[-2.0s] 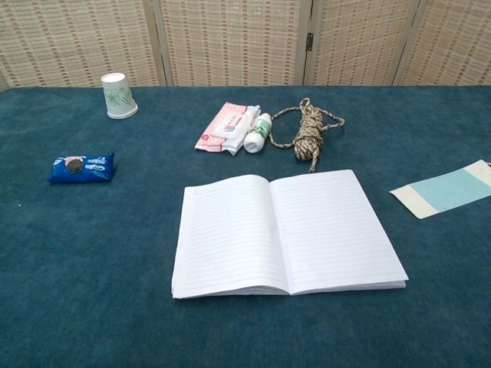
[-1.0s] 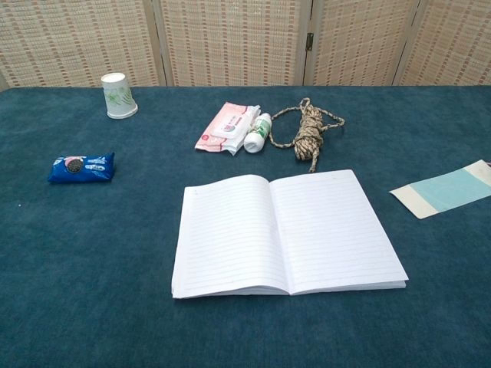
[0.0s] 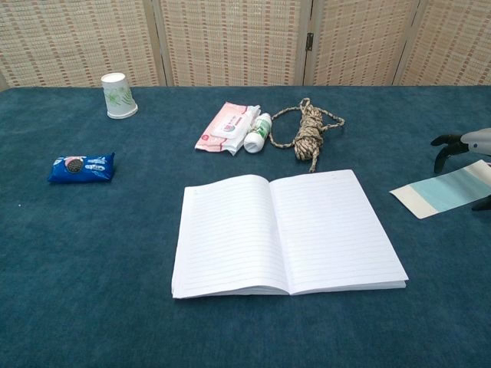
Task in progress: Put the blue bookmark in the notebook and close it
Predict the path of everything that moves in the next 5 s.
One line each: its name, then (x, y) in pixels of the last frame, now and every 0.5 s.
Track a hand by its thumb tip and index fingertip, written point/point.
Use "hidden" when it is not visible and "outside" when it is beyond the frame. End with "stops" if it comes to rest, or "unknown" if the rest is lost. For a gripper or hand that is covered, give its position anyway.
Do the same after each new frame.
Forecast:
blue bookmark: (450, 189) (450, 189) (437, 184) (403, 173) (342, 186) (325, 215) (325, 222) (318, 225) stops
right robot hand: (473, 209)/(437, 172) (465, 210)/(430, 175) (443, 204)/(415, 177) (407, 196)/(377, 171) (357, 200)/(321, 187) (344, 225)/(305, 219) (345, 231)/(304, 225) (345, 232)/(282, 218) (343, 208)/(279, 171) (331, 180)/(290, 144) (315, 172)/(286, 146)

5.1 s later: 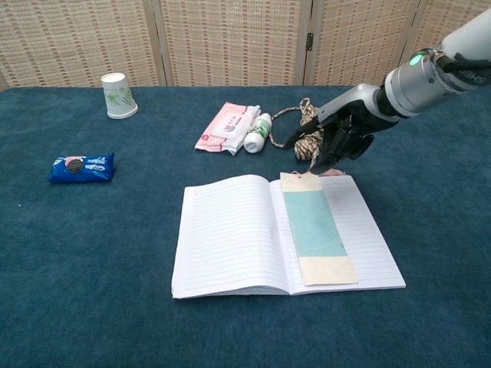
left robot hand: outside outside outside outside outside (0, 245)/(3, 169) (48, 289)/(74, 211) (127, 326)/(170, 252) (188, 312)/(221, 249) (213, 308)/(244, 247) (222, 307)/(252, 248)
right robot hand: (311, 172)/(285, 147) (312, 189)/(288, 166) (313, 202)/(288, 176) (317, 199)/(289, 174) (340, 155)/(311, 100) outside outside outside outside outside outside

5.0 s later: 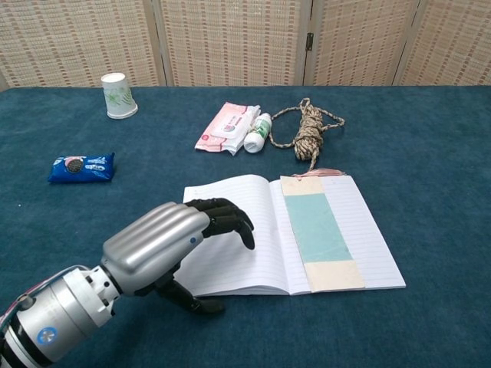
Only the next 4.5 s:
blue bookmark: (320, 231) (319, 228) (316, 226) (313, 222) (311, 220) (311, 222) hidden hidden hidden hidden
lined notebook: (284, 236) (282, 232) (279, 227) (280, 215) (293, 209) (315, 215) (323, 224) stops
left robot hand: (222, 307)/(252, 248) (218, 291)/(245, 236) (211, 273)/(235, 217) (219, 243)/(236, 186) (237, 221)/(252, 159) (275, 224)/(294, 157) (308, 245)/(334, 173) (223, 209)/(244, 140) (88, 160)/(110, 98) outside

